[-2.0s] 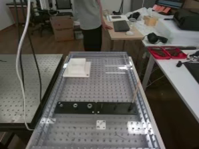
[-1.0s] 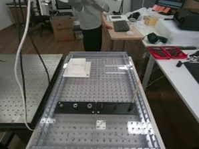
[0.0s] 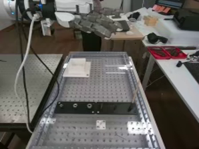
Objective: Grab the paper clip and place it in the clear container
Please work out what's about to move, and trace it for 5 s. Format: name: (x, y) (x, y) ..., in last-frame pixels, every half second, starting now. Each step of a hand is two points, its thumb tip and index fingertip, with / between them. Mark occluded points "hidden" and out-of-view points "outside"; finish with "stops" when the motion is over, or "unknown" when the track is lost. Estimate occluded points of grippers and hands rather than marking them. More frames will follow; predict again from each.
five-fingered robot hand: (101, 21)/(122, 14) (102, 31)/(124, 20) (104, 57)/(128, 46) (105, 81)/(132, 70) (106, 102)/(136, 90) (108, 110)/(136, 100) (107, 118)/(134, 109) (106, 124)/(132, 116) (106, 120)/(132, 111) stops
human hand, in black glove on the left: outside (100, 2)/(104, 5) (102, 9)/(106, 13) (103, 16)/(107, 19) (104, 22)/(108, 25) (104, 25)/(108, 28) (104, 28)/(108, 31) (104, 29)/(108, 33) (104, 30)/(108, 33) stops

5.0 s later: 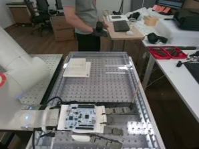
five-fingered robot hand: (106, 119)/(131, 110) (105, 121)/(130, 112) (104, 123)/(129, 115) (104, 123)/(129, 115) (104, 123)/(129, 115) (104, 123)/(129, 114) (104, 123)/(129, 114) (104, 123)/(128, 114) (104, 120)/(129, 111) (104, 102)/(129, 89) (106, 72)/(128, 48)
human hand, in black glove on the left: (104, 32)/(108, 35) (104, 32)/(108, 36) (104, 33)/(108, 36) (104, 33)/(108, 37) (104, 33)/(108, 37) (104, 33)/(108, 37) (104, 33)/(108, 37) (104, 33)/(108, 36) (104, 30)/(108, 33) (105, 21)/(109, 23) (106, 9)/(109, 11)

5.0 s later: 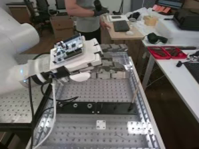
five-fingered robot hand: (106, 72)/(128, 48) (105, 37)/(123, 14) (106, 32)/(122, 12) (112, 42)/(128, 29) (113, 46)/(129, 34) (115, 50)/(130, 39) (116, 54)/(131, 44) (118, 58)/(132, 48) (119, 53)/(133, 43) (118, 36)/(135, 23) (111, 31)/(131, 18)
human hand, in black glove on the left: (106, 9)/(109, 11) (105, 4)/(109, 6) (105, 5)/(109, 7) (107, 11)/(111, 14) (107, 13)/(111, 15) (107, 14)/(111, 16) (107, 15)/(111, 17) (107, 17)/(111, 19) (107, 17)/(111, 20) outside outside

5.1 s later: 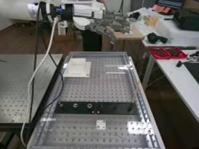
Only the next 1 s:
five-fingered robot hand: (109, 31)/(130, 18) (112, 20)/(131, 11) (113, 20)/(133, 12)

